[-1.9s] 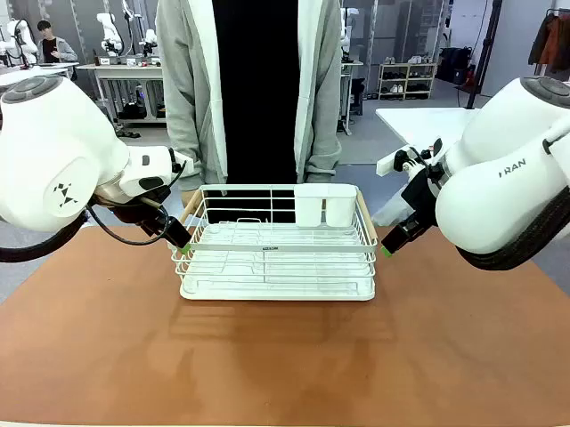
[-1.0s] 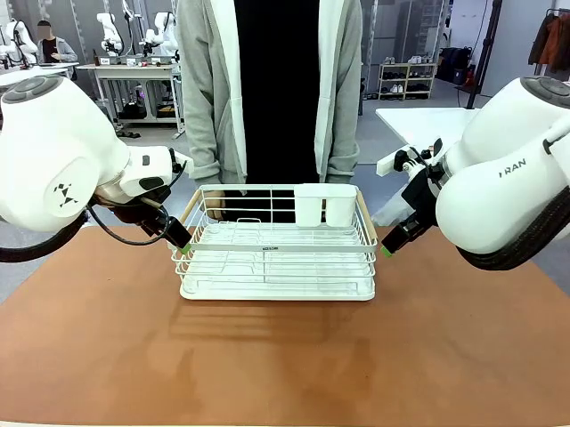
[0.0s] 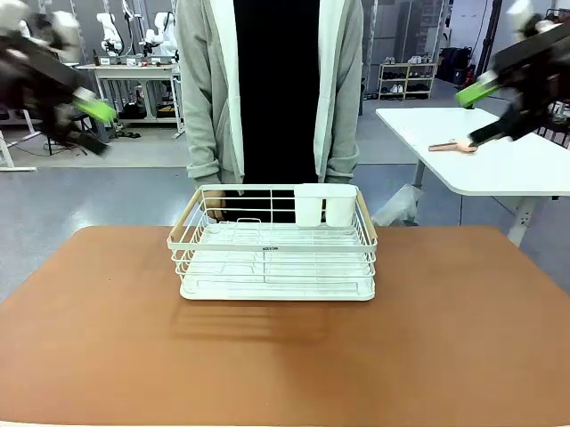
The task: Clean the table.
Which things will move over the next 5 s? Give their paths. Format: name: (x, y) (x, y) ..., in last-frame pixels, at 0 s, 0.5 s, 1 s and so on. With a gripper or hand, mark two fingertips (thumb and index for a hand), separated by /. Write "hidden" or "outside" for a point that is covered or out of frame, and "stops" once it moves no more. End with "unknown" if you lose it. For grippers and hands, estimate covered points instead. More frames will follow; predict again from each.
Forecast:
lint roller with peach handle: (457, 146) (457, 146) (457, 146) (457, 146) (457, 146) (457, 146) (450, 131) (369, 129) (288, 127) (265, 131) (265, 137)
hand on the left: (224, 212)/(222, 221) (224, 212)/(222, 221) (219, 214)/(216, 223) (223, 215)/(219, 224) (262, 209)/(257, 218) (301, 203)/(296, 212) (337, 196)/(331, 206) (298, 166)/(297, 176) (260, 136)/(262, 146) (255, 125)/(258, 143) (256, 127)/(258, 153)
hand on the right: (331, 205)/(335, 214) (331, 205)/(335, 214) (321, 197)/(325, 207) (323, 187)/(329, 197) (377, 166)/(388, 169) (431, 144)/(446, 142) (438, 136)/(446, 139) (372, 138)/(380, 141) (305, 140)/(313, 142) (279, 137)/(283, 143) (287, 138)/(285, 148)
robot's left gripper: (95, 115)/(94, 149) outside outside stops
robot's right gripper: (483, 136)/(477, 93) outside outside outside stops

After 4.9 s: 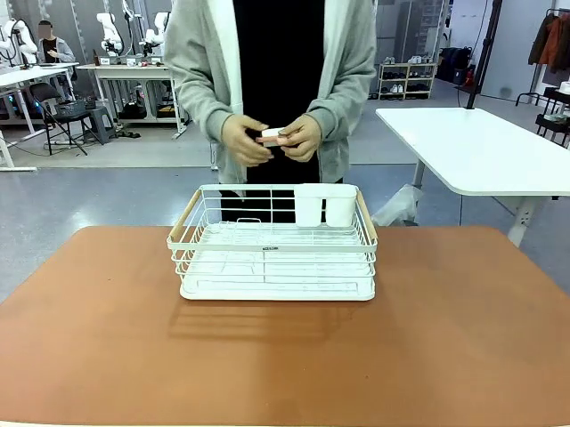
lint roller with peach handle: (277, 137) (217, 138) (156, 140) (120, 142) (119, 148) (116, 151) (115, 151) (113, 153) (112, 154) stops
hand on the left: (268, 127)/(272, 155) (207, 128)/(204, 148) (145, 129)/(137, 141) (107, 130)/(95, 137) (106, 135)/(92, 140) (107, 140)/(89, 144) (106, 139)/(87, 143) (105, 141)/(86, 144) (104, 142)/(85, 144) (103, 144)/(87, 144) (93, 138)/(88, 153)
hand on the right: (280, 133)/(278, 142) (315, 162)/(314, 171) (350, 191)/(350, 199) (369, 208)/(372, 218) (365, 208)/(369, 219) (358, 206)/(360, 216) stops
robot's left gripper: outside outside outside outside outside outside (78, 115)/(48, 160) (103, 127)/(75, 169) (100, 132)/(79, 164) (97, 143)/(89, 155) (96, 144)/(91, 153)

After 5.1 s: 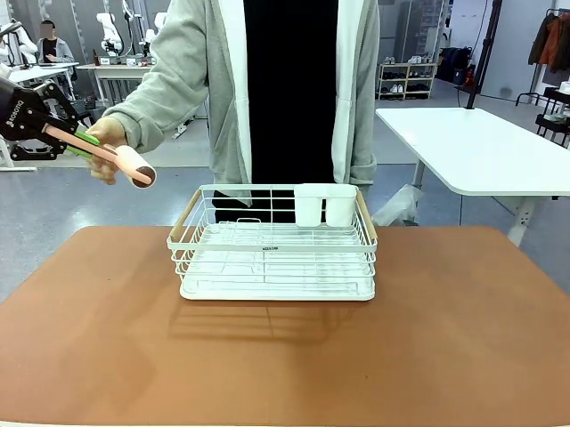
white wire dish rack: (275, 244) (275, 244) (275, 244) (275, 235) (284, 193) (285, 176) (282, 167) (275, 167) (267, 169) (276, 172) (280, 174)
lint roller with peach handle: (110, 157) (110, 157) (110, 157) (110, 157) (110, 157) (110, 159) (110, 161) (143, 187) (184, 220) (192, 222) (208, 232)
hand on the left: (90, 136)/(88, 156) (136, 171)/(129, 188) (181, 206)/(170, 220) (203, 209)/(182, 220) (216, 172)/(198, 190) (222, 162)/(204, 178) (227, 161)/(209, 170) (224, 163)/(207, 170) (218, 165)/(203, 171) (225, 168)/(211, 174) (228, 170)/(214, 176)
hand on the right: (354, 206)/(356, 216) (361, 208)/(367, 224) (367, 211)/(377, 232) (352, 200)/(372, 218) (359, 169)/(381, 187) (354, 159)/(373, 176) (344, 156)/(360, 170) (334, 159)/(348, 170) (324, 164)/(337, 171) (331, 168)/(344, 175) (333, 171)/(346, 176)
robot's left gripper: (96, 143)/(91, 153) (96, 144)/(91, 153) (96, 144)/(91, 153) (96, 144)/(91, 153) (96, 144)/(91, 153) (96, 144)/(91, 153) (99, 146)/(92, 154) (168, 182)/(160, 186) (179, 206)/(172, 210) (181, 211)/(174, 215) (217, 221)/(210, 225)

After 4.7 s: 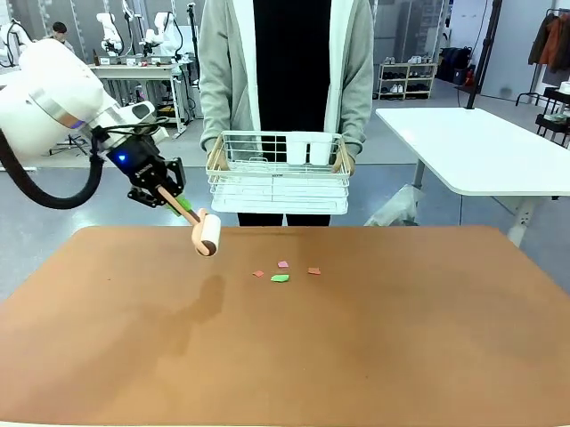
lint roller with peach handle: (195, 223) (217, 238) (245, 249) (282, 254) (319, 259) (351, 247) (298, 200) (198, 180) (92, 189) (73, 186) (73, 185)
red-orange paper scrap: (313, 271) (313, 271) (313, 271) hidden hidden (368, 252) hidden hidden (93, 209) stops
hand on the right: (333, 170)/(346, 176) (333, 171)/(346, 177) (333, 171)/(346, 177) (332, 170)/(345, 175) (330, 169)/(345, 174) (331, 169)/(345, 174) (332, 169)/(345, 174) (334, 170)/(348, 175) (338, 171)/(351, 177) (345, 172)/(358, 178) (344, 175)/(356, 188)
robot's left gripper: (191, 209)/(184, 213) (225, 227)/(218, 231) (225, 237)/(219, 240) (240, 242)/(234, 246) (309, 244)/(302, 248) (352, 243)/(344, 247) (324, 171)/(315, 175) (140, 156)/(130, 156) (67, 176)/(55, 175) (71, 169)/(58, 169) (71, 169)/(58, 169)

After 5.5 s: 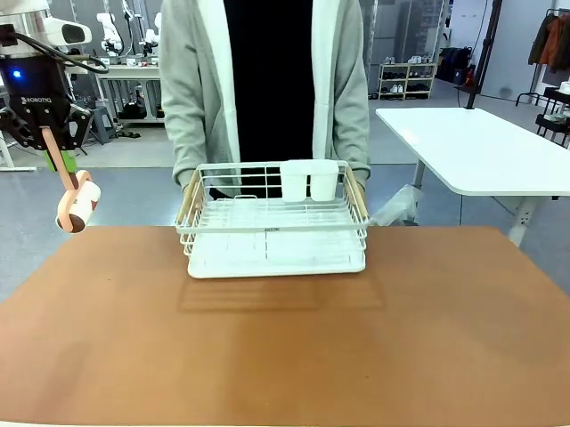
white wire dish rack: (274, 222) (276, 239) stops
lint roller with peach handle: (73, 185) (73, 185) (73, 185) (73, 185) (85, 190) (105, 199) (110, 227) (116, 251) (115, 257) (115, 263) (115, 275)
green paper scrap: hidden hidden hidden hidden hidden (111, 214) (121, 237) (126, 261) stops
pink paper scrap: hidden hidden hidden hidden hidden (89, 206) (94, 234) (100, 257) (100, 263) stops
hand on the left: (200, 204)/(187, 213) (194, 212)/(183, 228) (209, 208)/(203, 221) (231, 202)/(229, 209) (226, 206)/(222, 216) (199, 205)/(195, 214) (228, 207)/(225, 218) (222, 210)/(219, 219) (224, 209)/(221, 219) (220, 210)/(218, 220) (217, 211)/(216, 221)
hand on the right: (349, 197)/(361, 212) (363, 211)/(374, 229) (366, 208)/(372, 222) (365, 200)/(366, 209) (347, 204)/(348, 214) (326, 200)/(328, 211) (331, 201)/(333, 212) (336, 203)/(338, 213) (334, 203)/(336, 213) (331, 202)/(333, 213) (330, 201)/(331, 212)
robot's left gripper: (71, 169)/(58, 169) (71, 169)/(58, 169) (71, 169)/(58, 169) (71, 169)/(58, 169) (73, 168)/(60, 169) (101, 182)/(94, 188) (105, 211)/(101, 219) (114, 238)/(110, 245) (113, 236)/(104, 254) (107, 234)/(94, 258) (95, 233)/(73, 265)

